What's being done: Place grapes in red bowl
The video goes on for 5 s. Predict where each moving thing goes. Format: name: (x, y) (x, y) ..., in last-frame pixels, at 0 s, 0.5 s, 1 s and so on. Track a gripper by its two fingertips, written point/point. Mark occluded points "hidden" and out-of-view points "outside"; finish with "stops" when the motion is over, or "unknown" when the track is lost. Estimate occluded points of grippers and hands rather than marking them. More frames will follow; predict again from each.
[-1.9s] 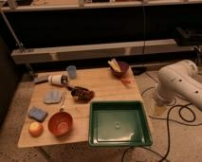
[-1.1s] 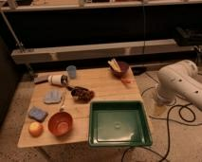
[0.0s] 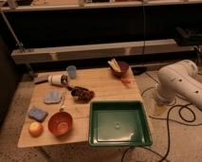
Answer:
robot's right gripper: (155, 115)/(151, 96) (155, 115)/(151, 96) (148, 104)/(143, 86) (121, 85)/(117, 68) (98, 79)/(95, 63) (91, 86)/(89, 71) (92, 90)/(91, 77) (91, 96)/(89, 83) (89, 99)/(87, 86) (87, 100)/(85, 88) (87, 101)/(86, 90)

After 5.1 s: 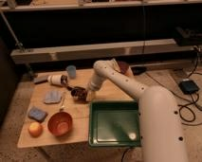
bunch of dark red grapes: (84, 95) (84, 96) (84, 96) (84, 96) (84, 96) (83, 96) (83, 96) (82, 96) (82, 97) (83, 96) (83, 89)
robot's right gripper: (87, 100)/(86, 91) (86, 93)/(85, 92) (84, 82)/(84, 81) (85, 85)/(84, 76) (90, 96)/(88, 81) (89, 100)/(86, 85) (89, 103)/(85, 88) (87, 101)/(85, 92) (85, 97)/(85, 96) (86, 94)/(86, 93) (86, 82)/(86, 80)

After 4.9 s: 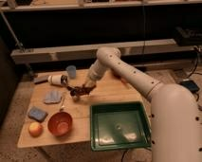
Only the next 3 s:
bunch of dark red grapes: (84, 90) (81, 84) (77, 88) (73, 101) (70, 113) (67, 115) (66, 117)
robot's right gripper: (86, 85)/(86, 84) (86, 74)/(85, 72) (81, 78)/(80, 77) (74, 93)/(73, 92) (71, 106)/(70, 105) (65, 106)/(64, 105) (63, 109)/(60, 106)

